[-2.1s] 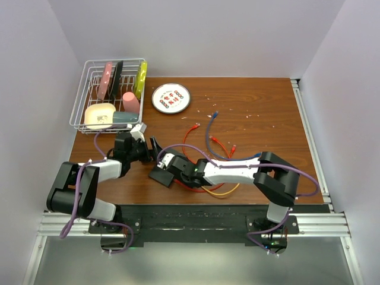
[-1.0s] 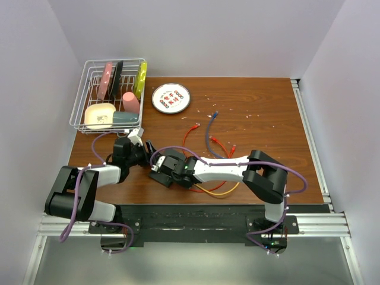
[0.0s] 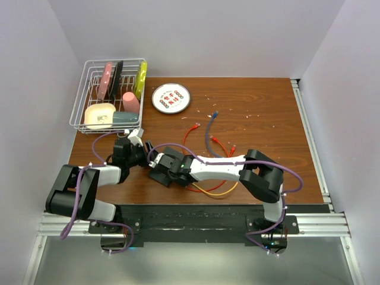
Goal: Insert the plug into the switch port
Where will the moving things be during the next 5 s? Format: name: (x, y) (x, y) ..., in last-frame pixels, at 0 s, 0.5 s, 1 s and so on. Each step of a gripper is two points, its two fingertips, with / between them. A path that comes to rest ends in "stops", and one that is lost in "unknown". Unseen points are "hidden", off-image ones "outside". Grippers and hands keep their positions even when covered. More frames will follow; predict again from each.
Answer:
yellow ethernet cable: (208, 180) (207, 180) (206, 180) (206, 180) (205, 180) (205, 180) (206, 180) (208, 179) (204, 176) (202, 176) (201, 177)
robot's left gripper: (156, 157)/(164, 156) (157, 158)/(163, 157) (157, 158)/(162, 157) (156, 159)/(163, 158) (156, 159)/(163, 158) (156, 159)/(163, 158) (156, 159)/(162, 158) (153, 154)/(163, 154) (156, 151)/(163, 155) (167, 155)/(171, 162) (170, 157)/(170, 157)
robot's right gripper: (186, 178)/(186, 178) (183, 178)/(183, 178) (183, 178)/(183, 178) (183, 178)/(183, 178) (183, 178)/(183, 178) (183, 177)/(183, 177) (183, 176)/(183, 176) (185, 176)/(185, 176) (177, 167)/(177, 167) (173, 164)/(173, 164) (173, 167)/(173, 167)

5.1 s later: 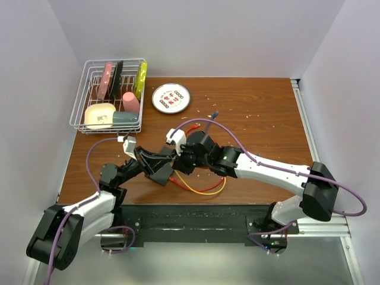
yellow ethernet cable: (200, 178) (199, 177) (199, 177) (199, 177) (199, 177) (199, 177) (201, 178) (206, 178) stops
robot's left gripper: (170, 157)/(170, 157) (170, 158)/(170, 158) (170, 159)/(170, 159) (170, 160)/(170, 160) (171, 160)/(171, 161) (171, 161)/(171, 161) (170, 156)/(172, 165) (158, 133)/(169, 138) (150, 151)/(161, 149) (152, 155)/(161, 153) (152, 157)/(160, 156)
robot's right gripper: (173, 166)/(174, 166) (173, 171)/(178, 158) (170, 171)/(174, 159) (170, 170)/(172, 163) (170, 168)/(171, 163) (170, 168)/(171, 167) (172, 167)/(173, 166) (184, 163)/(185, 162) (185, 176)/(185, 176) (183, 176)/(184, 175) (181, 176)/(181, 176)

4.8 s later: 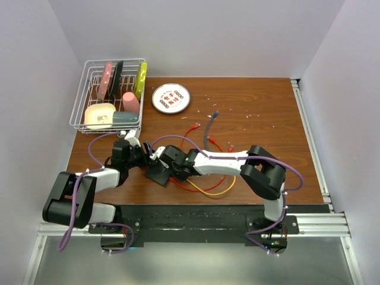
robot's right gripper: (181, 176)/(181, 175) (180, 177)/(180, 177) (180, 177)/(180, 176) (181, 176)/(181, 175) (179, 176)/(180, 175) (179, 176)/(179, 175) (177, 175)/(177, 174) (177, 174)/(178, 173) (178, 173)/(178, 172) (175, 175)/(178, 171) (171, 164)/(182, 151)

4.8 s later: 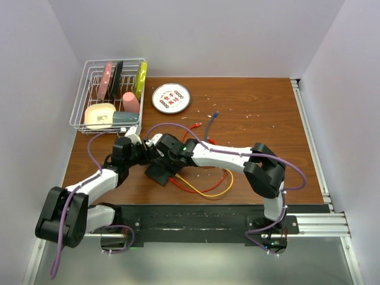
blue ethernet cable: (224, 144) (224, 144) (224, 144) (222, 144) (218, 144) (205, 149) (202, 153) (200, 153) (195, 150) (190, 149) (188, 149)
robot's left gripper: (154, 154)/(162, 153) (148, 150)/(160, 149) (148, 151)/(161, 151) (148, 152)/(161, 152) (153, 150)/(164, 150) (173, 147)/(181, 147) (183, 143)/(186, 142) (185, 137)/(186, 137) (180, 135)/(180, 135) (176, 137)/(177, 137) (176, 137)/(176, 137)
robot's right gripper: (172, 170)/(179, 160) (183, 151)/(196, 141) (197, 142)/(207, 138) (206, 147)/(208, 146) (203, 149)/(203, 149) (194, 154)/(194, 154) (191, 162)/(191, 162) (190, 167)/(190, 167) (190, 165)/(190, 164) (179, 150)/(192, 137) (176, 132)/(187, 127)

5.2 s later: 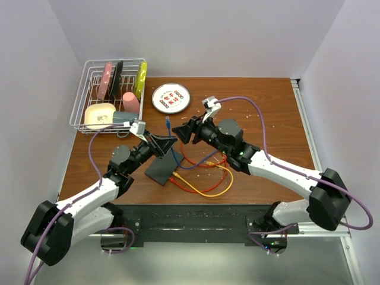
blue ethernet cable: (188, 149) (188, 149) (188, 149) (190, 150) (207, 150) (212, 153) (212, 158) (210, 161) stops
robot's left gripper: (176, 137)/(176, 138) (176, 138)/(176, 138) (176, 138)/(176, 138) (170, 137)/(178, 142) (163, 135)/(174, 140) (163, 137)/(173, 141) (154, 146)/(164, 145) (155, 154)/(164, 152) (157, 154)/(164, 153) stops
robot's right gripper: (173, 129)/(182, 124) (168, 131)/(175, 128) (167, 127)/(168, 127) (171, 129)/(171, 129) (192, 136)/(192, 136) (194, 153)/(194, 153) (193, 167)/(193, 167) (188, 172)/(188, 172) (187, 174)/(187, 174) (185, 174)/(186, 174) (184, 172)/(184, 172)

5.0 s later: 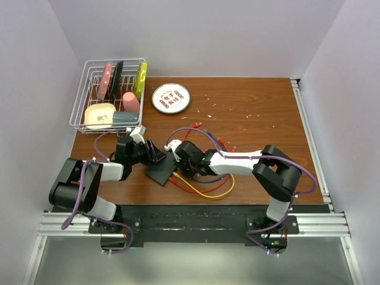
robot's left gripper: (158, 155)/(165, 154) (159, 155)/(164, 154) (159, 155)/(164, 154) (159, 154)/(164, 154) (158, 154)/(164, 154) (158, 155)/(163, 154) (159, 155)/(163, 154) (159, 154)/(163, 154) (159, 154)/(163, 154) (154, 154)/(162, 154) (148, 152)/(158, 151)
robot's right gripper: (184, 173)/(184, 172) (183, 172)/(183, 172) (182, 173)/(182, 173) (182, 172)/(182, 172) (181, 171)/(181, 171) (181, 170)/(181, 170) (181, 170)/(181, 170) (179, 170)/(179, 170) (179, 169)/(179, 169) (175, 166)/(178, 163) (172, 152)/(185, 142)

